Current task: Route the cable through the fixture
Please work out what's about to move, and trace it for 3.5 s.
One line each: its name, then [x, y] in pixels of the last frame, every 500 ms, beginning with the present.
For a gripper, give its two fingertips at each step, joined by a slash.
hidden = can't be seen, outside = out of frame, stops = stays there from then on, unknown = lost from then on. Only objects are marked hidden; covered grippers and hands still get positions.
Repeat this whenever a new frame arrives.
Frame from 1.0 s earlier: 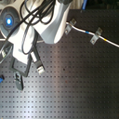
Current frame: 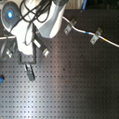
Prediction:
white cable with colored bands: [60, 20] [59, 19] [59, 23] [59, 24] [58, 25] stops
robot's right gripper: [34, 34]/[34, 33] [30, 32]/[30, 31] [27, 32]/[27, 31] [24, 29]/[24, 28] [25, 32]/[25, 31] [25, 32]/[26, 32] [25, 34]/[26, 33] [25, 30]/[26, 30]

